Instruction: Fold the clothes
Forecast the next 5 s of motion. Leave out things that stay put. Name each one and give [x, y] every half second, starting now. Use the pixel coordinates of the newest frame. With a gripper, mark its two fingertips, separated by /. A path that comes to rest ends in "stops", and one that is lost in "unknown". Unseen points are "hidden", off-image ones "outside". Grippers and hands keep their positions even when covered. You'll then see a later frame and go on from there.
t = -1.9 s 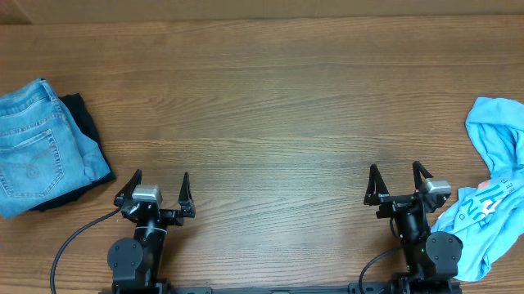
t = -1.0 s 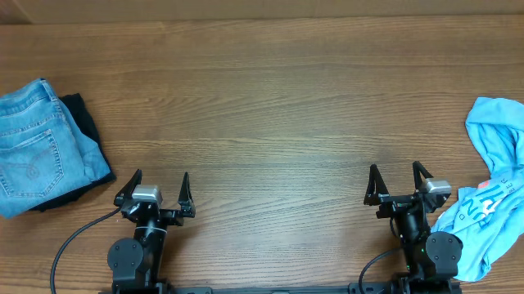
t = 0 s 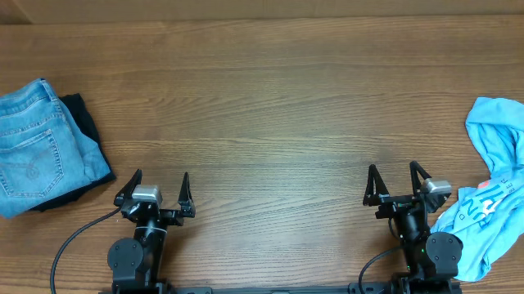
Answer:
light blue t-shirt: [496, 189] [496, 190] [495, 190] [494, 191] [400, 155] [320, 134] [287, 135] stops
robot's left gripper: [142, 172]/[185, 174] [133, 180]/[179, 180] [126, 167]/[174, 164] [127, 169]/[174, 166] [127, 169]/[174, 166] [127, 169]/[175, 166] [127, 170]/[174, 166] [225, 175]/[252, 163] [255, 180]/[263, 175] [247, 187]/[266, 174] [230, 184]/[254, 168]
robot's right gripper: [370, 166]/[410, 164] [403, 149]/[448, 163] [446, 175]/[473, 209] [478, 190]/[484, 202] [427, 104]/[427, 104] [314, 89]/[315, 88] [326, 114]/[354, 114] [375, 120]/[405, 131] [379, 121]/[408, 134] stops

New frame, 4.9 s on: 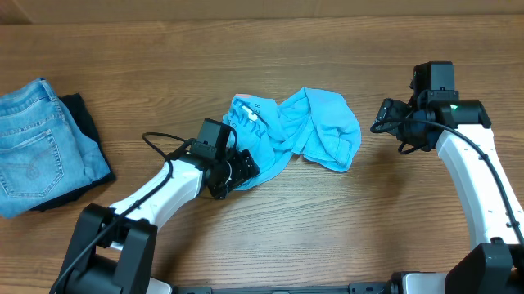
light blue t-shirt: [290, 136] [289, 136] [289, 137] [282, 137] [271, 136] [283, 141] [292, 145] [292, 145] [292, 146] [290, 149] [288, 152]
robot's left gripper: [233, 186]/[257, 170] [223, 194]/[246, 178] [231, 187]/[248, 177] [211, 159]/[211, 159] [160, 154]/[160, 154] [141, 158]/[141, 158] [141, 159]/[141, 159] [140, 160]/[141, 159] [140, 159]/[141, 159] [140, 160]/[141, 159] [135, 170]/[146, 163]
robot's right gripper: [378, 122]/[409, 134] [378, 121]/[409, 134] [378, 123]/[409, 136] [368, 134]/[398, 146] [334, 157]/[348, 159] [431, 98]/[448, 112] [396, 160]/[414, 173] [398, 172]/[399, 172] [436, 122]/[437, 122] [399, 160]/[413, 170] [394, 177]/[399, 181]

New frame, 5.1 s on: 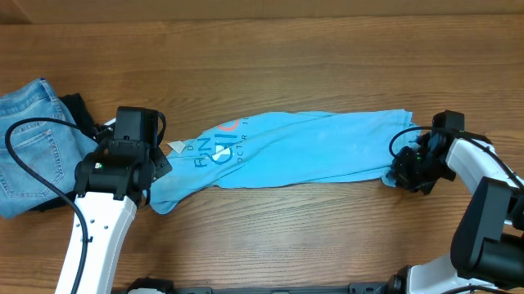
light blue t-shirt: [287, 152] [288, 153] [290, 155] [290, 156] [291, 156] [289, 151] [271, 139] [283, 128] [274, 41] [276, 77] [278, 104]
robot's left gripper: [135, 172]/[146, 165] [137, 206]/[156, 194] [145, 220]/[161, 207] [140, 219]/[162, 199] [150, 204]/[167, 190] [163, 194]/[163, 194] [116, 117]/[116, 117] [65, 87]/[66, 87] outside [153, 100]/[153, 100] [172, 183]/[172, 183]
robot's right gripper: [389, 177]/[396, 182] [389, 181]/[389, 181] [403, 187]/[403, 187] [409, 192]/[410, 192] [410, 191]/[410, 191] [415, 174]/[415, 175] [471, 97]/[472, 97] outside outside [455, 91]/[455, 91] [430, 162]/[430, 162]

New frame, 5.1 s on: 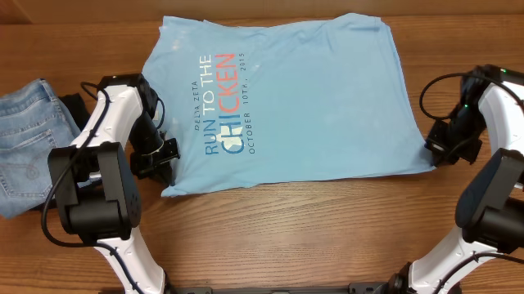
light blue t-shirt: [278, 105] [278, 109] [272, 93] [267, 87] stops
robot's left gripper: [172, 186]/[172, 186] [165, 180]/[166, 180] [157, 121]/[157, 121] [152, 108]/[157, 105] [151, 144]/[163, 136] [154, 163]/[171, 153] [157, 160]/[169, 153] [175, 161]/[175, 161] [168, 154]/[168, 154] [168, 157]/[169, 156] [171, 157]/[171, 157]
robot's right gripper: [434, 166]/[434, 166] [440, 158]/[440, 158] [435, 110]/[435, 110] [413, 94]/[414, 95] [409, 114]/[416, 117] [399, 125]/[406, 128] [398, 127]/[406, 130] stops

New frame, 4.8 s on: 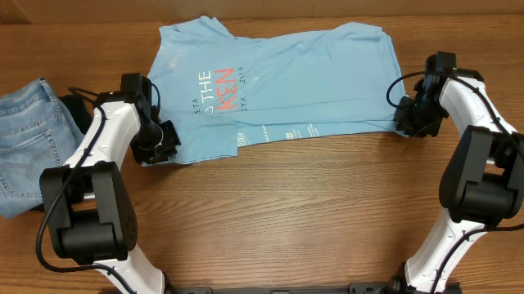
robot's left gripper: [168, 159]/[174, 156] [163, 109]/[163, 109] [150, 95]/[168, 85] [163, 159]/[181, 149] stops
robot's right gripper: [399, 130]/[407, 133] [401, 129]/[407, 131] [401, 126]/[407, 128] [399, 118]/[413, 124] [404, 103]/[419, 108] [409, 107]/[411, 107] [407, 100]/[412, 102] [411, 91]/[414, 92] [405, 65]/[417, 70] [399, 112]/[414, 118] [410, 120]/[410, 121]

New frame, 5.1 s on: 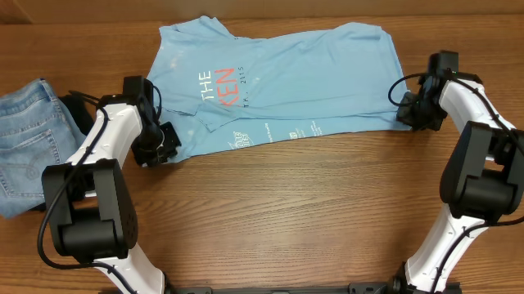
light blue t-shirt: [269, 87] [271, 92] [273, 96] [275, 116] [276, 140] [278, 147] stops
robot's left gripper: [167, 161]/[174, 157] [162, 166]/[174, 160] [159, 135]/[171, 129] [166, 177]/[176, 173] [172, 217]/[181, 212] [150, 207]/[161, 202] [136, 177]/[155, 166] [133, 84]/[168, 70] [170, 81]/[194, 74] [184, 95]/[184, 95] [183, 100]/[183, 100]
robot's right gripper: [409, 125]/[409, 125] [413, 146]/[413, 146] [413, 147]/[413, 147] [413, 172]/[415, 173] [413, 202]/[415, 203] [439, 193]/[442, 195] [466, 136]/[471, 140] [419, 103]/[437, 112] [418, 108]/[436, 117] [414, 98]/[431, 106] [390, 86]/[408, 93]

